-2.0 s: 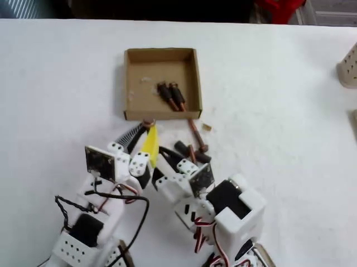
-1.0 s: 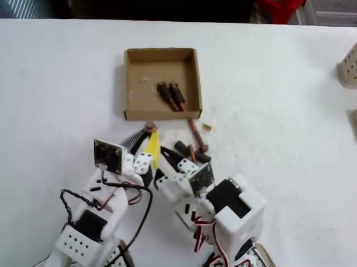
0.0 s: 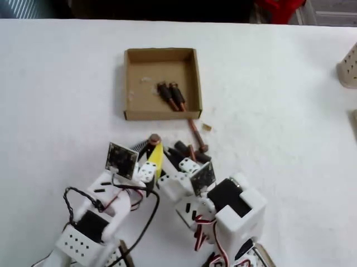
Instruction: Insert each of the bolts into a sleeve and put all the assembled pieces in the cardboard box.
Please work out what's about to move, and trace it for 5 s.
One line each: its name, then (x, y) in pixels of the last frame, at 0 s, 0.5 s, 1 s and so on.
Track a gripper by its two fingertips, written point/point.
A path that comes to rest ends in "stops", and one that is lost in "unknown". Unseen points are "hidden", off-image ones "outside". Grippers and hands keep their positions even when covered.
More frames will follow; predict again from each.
copper bolt: (157, 150) (158, 157) (158, 157) (158, 156) (158, 157) (158, 157) (168, 149) (180, 138) (193, 125) (201, 106) hidden
black sleeve: hidden (157, 153) hidden hidden hidden (157, 153) (167, 145) (180, 133) (193, 119) (201, 99) hidden
left gripper: (151, 141)/(160, 143) (142, 140)/(181, 155) (139, 135)/(177, 148) (135, 130)/(173, 142) (123, 135)/(152, 141) (102, 145)/(113, 144) (88, 156)/(95, 156) (85, 163)/(93, 163) (85, 165)/(93, 165) stops
right gripper: (151, 155)/(162, 146) (148, 151)/(161, 146) (148, 152)/(161, 146) (148, 153)/(162, 146) (148, 155)/(162, 145) (149, 153)/(162, 145) (159, 143)/(172, 139) (172, 132)/(185, 129) (186, 119)/(198, 117) (195, 101)/(206, 99) (188, 91)/(199, 88)

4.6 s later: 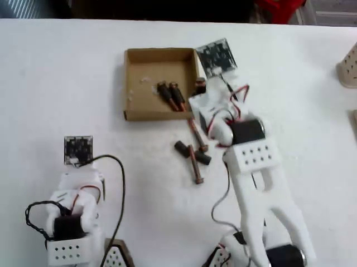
copper bolt: (201, 98) hidden hidden (183, 92) (183, 91) hidden hidden (183, 91) stops
black sleeve: (201, 91) hidden hidden hidden hidden hidden hidden (181, 86) stops
right gripper: (195, 95)/(206, 92) (186, 90)/(197, 87) (178, 88)/(189, 84) (174, 88)/(187, 84) (178, 84)/(192, 80) (181, 90)/(195, 85) (180, 112)/(194, 106) (176, 139)/(189, 131) (175, 150)/(188, 141) (176, 152)/(189, 143) (177, 153)/(188, 144)

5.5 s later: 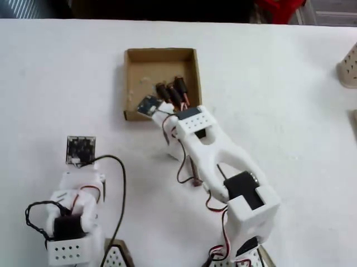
left gripper: (86, 166)/(94, 166) (86, 166)/(94, 166) (86, 166)/(94, 166) (86, 165)/(94, 165) (92, 165)/(99, 167) (131, 158)/(136, 162) (158, 172)/(156, 189) (176, 169)/(179, 191) (187, 164)/(189, 184) (190, 166)/(192, 177) (181, 159)/(185, 165)
right gripper: (178, 153)/(187, 146) (201, 156)/(211, 150) (224, 159)/(235, 154) (252, 169)/(263, 168) (295, 190)/(304, 195) (305, 200)/(314, 207) (309, 209)/(316, 217) (314, 213)/(320, 222) stops

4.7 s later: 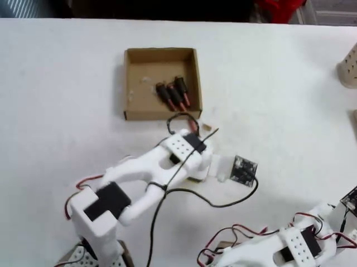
copper bolt: hidden hidden (115, 148) (84, 154) (81, 157) (74, 166) stops
black sleeve: hidden hidden hidden hidden (265, 166) (234, 151) (204, 132) (200, 119) (196, 108) (189, 108) (185, 126)
left gripper: (190, 167)/(192, 174) (175, 154)/(180, 160) (114, 139)/(122, 140) (79, 144)/(88, 143) (76, 147)/(84, 146) (68, 155)/(77, 153) stops
right gripper: (315, 214)/(320, 223) (315, 214)/(320, 223) (311, 199)/(319, 207) (283, 181)/(294, 186) (259, 166)/(270, 168) (228, 153)/(240, 153) (197, 133)/(211, 133) (194, 119)/(206, 120) (189, 107)/(202, 108) (183, 109)/(195, 109) (178, 127)/(191, 125)

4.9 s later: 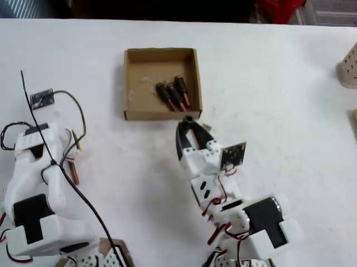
copper bolt: (73, 166) (72, 167) (72, 167) (72, 167) (71, 167) hidden hidden (82, 93) (103, 103) (120, 109) (136, 115)
black sleeve: (188, 123) (173, 137) (164, 144) (160, 148) (156, 152) stops
left gripper: (68, 155)/(76, 154) (67, 156)/(75, 154) (67, 156)/(76, 154) (67, 155)/(76, 154) (68, 155)/(76, 154) (70, 130)/(79, 129) (73, 106)/(82, 105) (73, 88)/(82, 87) (94, 93)/(104, 94) (111, 99)/(121, 100) (128, 106)/(137, 107)
right gripper: (181, 124)/(194, 122) (167, 138)/(179, 135) (158, 146)/(170, 142) (154, 150)/(166, 145) (151, 154)/(162, 148) stops

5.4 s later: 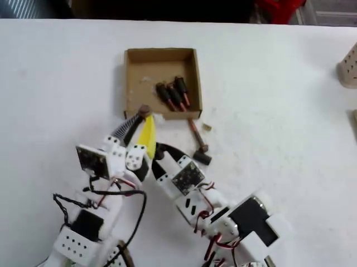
copper bolt: (148, 123) (148, 133) (149, 134) (149, 134) (148, 134) (149, 133) (148, 130) (148, 129) (149, 133) (152, 136) (156, 142)
left gripper: (141, 115)/(150, 116) (140, 122)/(150, 123) (141, 123)/(151, 124) (141, 123)/(151, 125) (141, 123)/(150, 124) (141, 123)/(151, 124) (140, 119)/(149, 120) (140, 118)/(150, 119) (141, 123)/(150, 124) (144, 127)/(153, 128) (149, 133)/(158, 135)

